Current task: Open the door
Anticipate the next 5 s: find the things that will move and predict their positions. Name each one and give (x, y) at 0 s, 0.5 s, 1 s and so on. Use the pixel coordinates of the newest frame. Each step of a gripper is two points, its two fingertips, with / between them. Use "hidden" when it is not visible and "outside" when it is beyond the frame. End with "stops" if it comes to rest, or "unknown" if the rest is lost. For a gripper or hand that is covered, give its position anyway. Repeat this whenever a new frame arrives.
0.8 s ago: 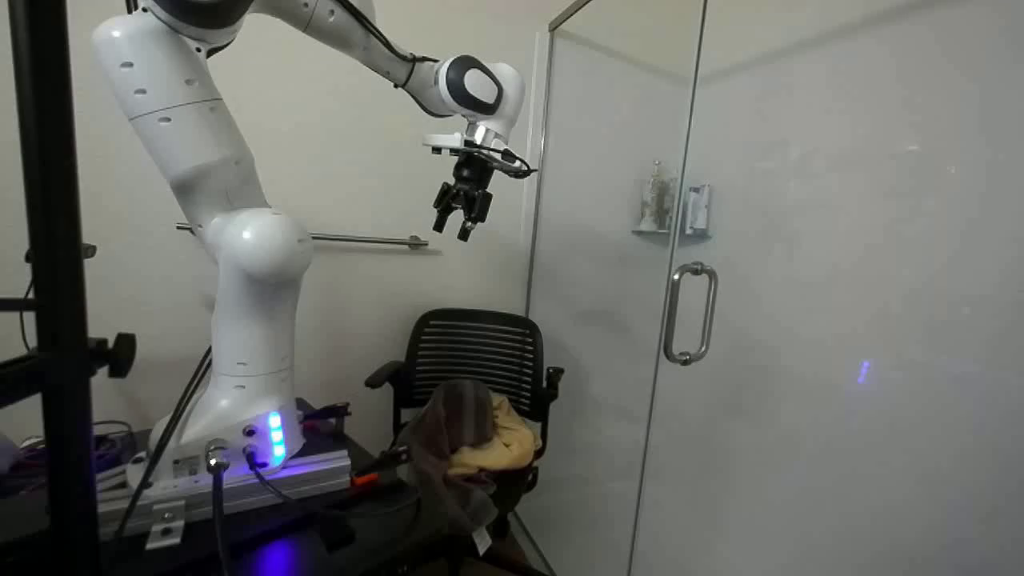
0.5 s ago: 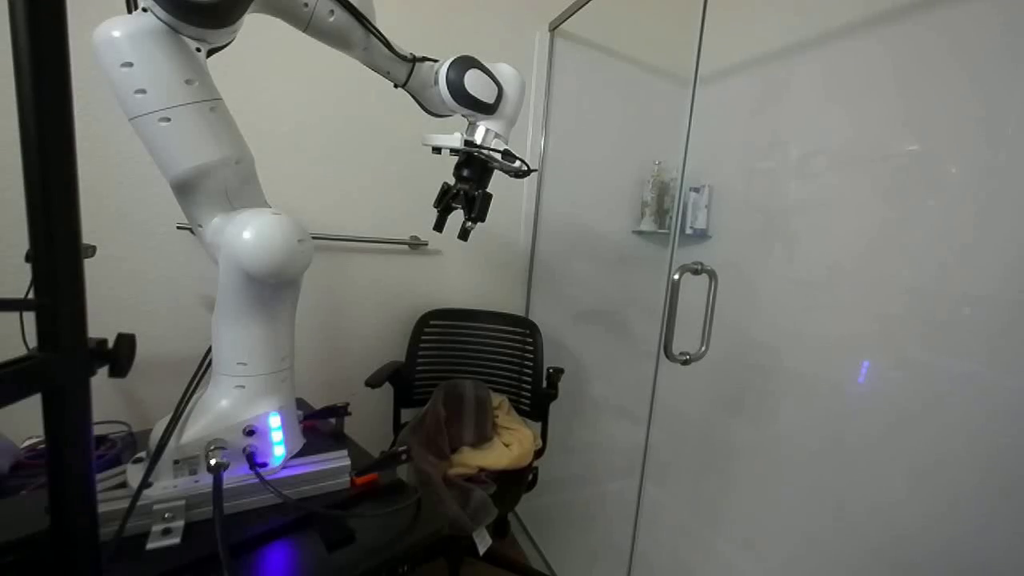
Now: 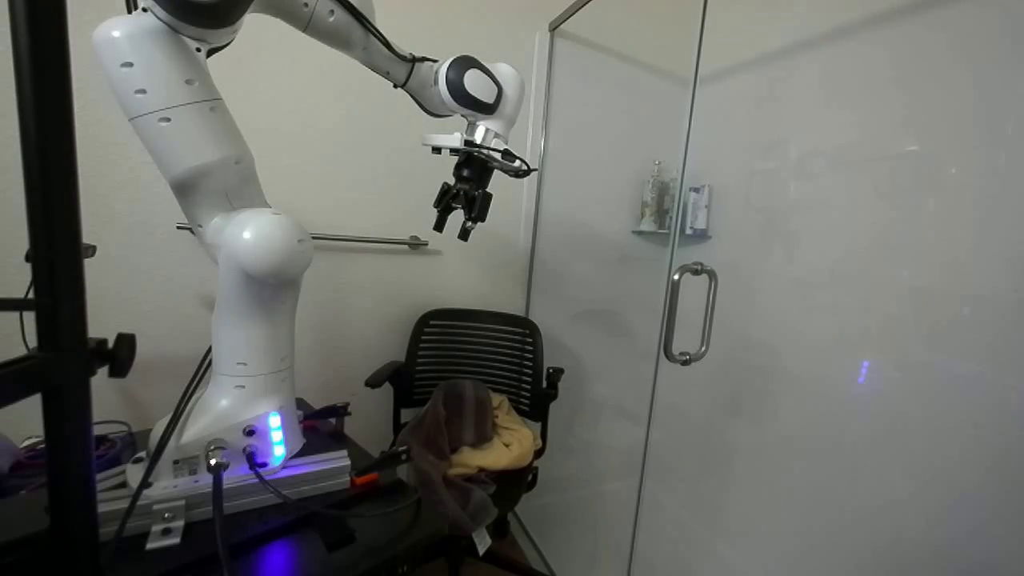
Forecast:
gripper: (464, 241)/(440, 233) (510, 239)/(485, 246) (551, 244)/(526, 249) (547, 246)/(522, 247) (580, 292)/(558, 290) (639, 280)/(614, 281) (646, 277)/(622, 278) (677, 298)/(650, 296) (679, 291)/(651, 289) (689, 306)/(662, 303) (689, 309)/(667, 306)

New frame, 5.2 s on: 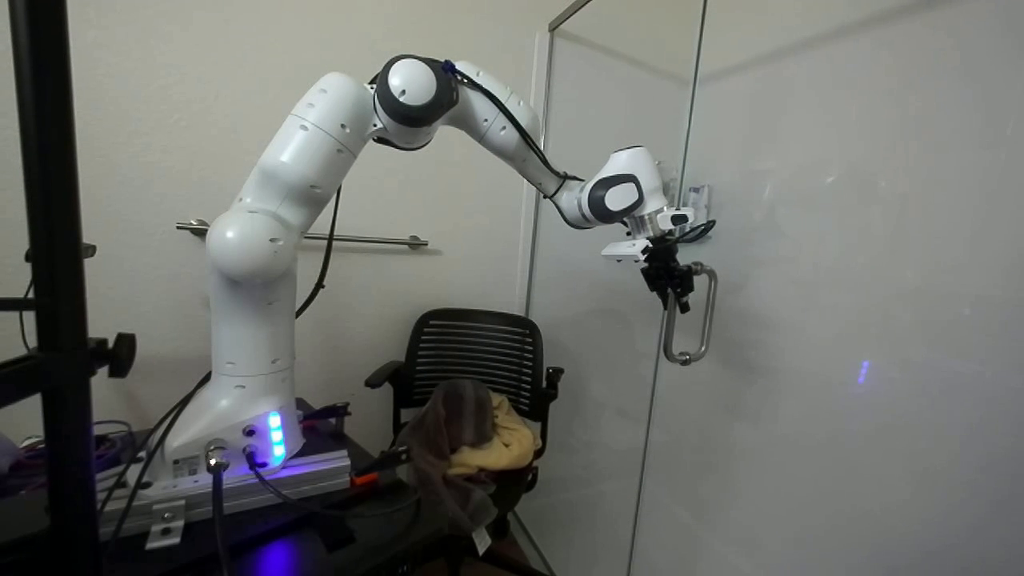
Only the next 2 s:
gripper: (686, 311)/(669, 309) (681, 312)/(674, 311) (677, 309)/(674, 309) (671, 308)/(671, 309) (657, 308)/(658, 308)

